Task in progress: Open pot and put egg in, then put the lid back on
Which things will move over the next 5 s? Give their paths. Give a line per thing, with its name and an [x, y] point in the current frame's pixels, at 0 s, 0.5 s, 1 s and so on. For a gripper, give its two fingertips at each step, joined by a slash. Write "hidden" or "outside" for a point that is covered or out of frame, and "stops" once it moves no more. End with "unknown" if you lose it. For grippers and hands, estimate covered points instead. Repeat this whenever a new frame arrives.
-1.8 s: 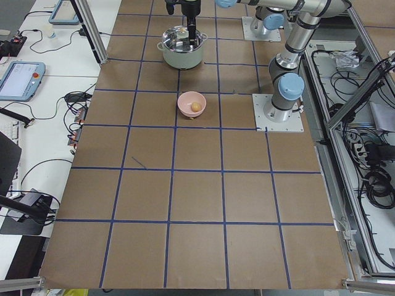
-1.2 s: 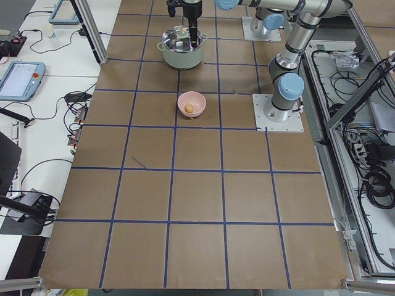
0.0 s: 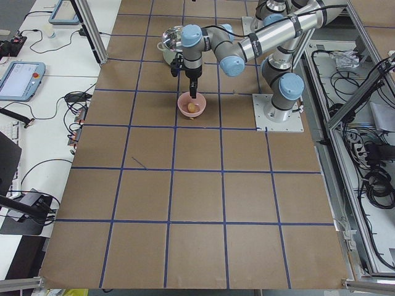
glass pot lid: [182, 38] [182, 38] [182, 38] [182, 38] [182, 38] [182, 38] [182, 38] [182, 38] [181, 36] [181, 32] [181, 27]
robot's left gripper: [194, 98]/[196, 84] [192, 104]/[195, 91] [188, 106]/[193, 94] [186, 106]/[194, 95] [185, 105]/[194, 94] [186, 107]/[197, 98] [187, 108]/[199, 100] [187, 107]/[200, 100] [186, 106]/[201, 101] stops
robot's right gripper: [193, 3]/outside [192, 1]/outside outside [191, 1]/outside [189, 2]/outside [181, 13]/[184, 6] [182, 31]/[185, 23] [184, 36]/[185, 28] [183, 37]/[183, 32] [179, 33]/[180, 29] [181, 24]/[182, 20]

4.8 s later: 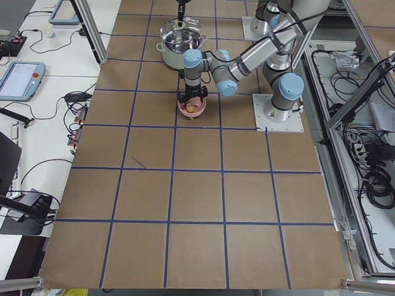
brown egg: [190, 109] [188, 109] [189, 109] [190, 109] [191, 109] [191, 109] [190, 105] [187, 96] [183, 81] [178, 59] [180, 49]
glass pot lid: [180, 30] [182, 22] [183, 12] [184, 2] stops
robot's left gripper: [186, 107]/[201, 102] [185, 107]/[200, 104] [184, 108]/[199, 105] [186, 109]/[197, 107] [187, 110]/[197, 108] [188, 110]/[195, 108] [187, 110]/[195, 108] [184, 104]/[191, 102] [177, 82]/[185, 79] [173, 59]/[179, 55] [176, 49]/[178, 44]
robot's right gripper: [180, 27]/[181, 23] [181, 20]/[182, 16] [181, 2]/outside outside stops

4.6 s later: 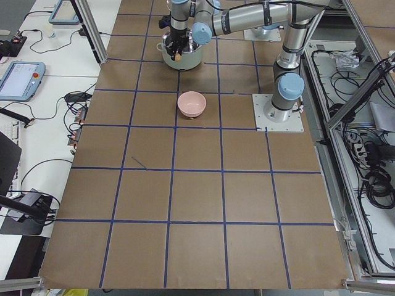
brown egg: [178, 57] [180, 48] hidden hidden hidden hidden hidden hidden hidden hidden hidden
glass pot lid: [185, 2] [185, 2] [185, 2] [185, 2] [185, 2] [185, 4] [184, 12] [183, 19] [182, 26] [181, 33] [180, 39]
robot's left gripper: [173, 57]/[178, 53] [176, 49]/[179, 44] [179, 51]/[182, 47] [179, 55]/[181, 51] [177, 51]/[180, 45] [174, 50]/[178, 41] [183, 55]/[182, 43] [193, 50]/[190, 37] [195, 46]/[193, 34] stops
robot's right gripper: outside outside outside outside outside outside [186, 0]/outside [184, 15]/[185, 10] [180, 26]/[181, 22] [179, 32]/[179, 28] [181, 35]/[181, 31]

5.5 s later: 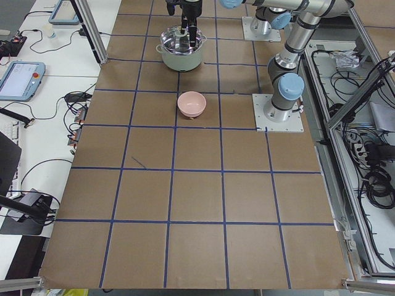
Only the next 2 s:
robot's right gripper: [182, 35]/[182, 31] [182, 35]/[182, 31] [182, 36]/[182, 32] [182, 36]/[182, 30] [179, 31]/[179, 23]

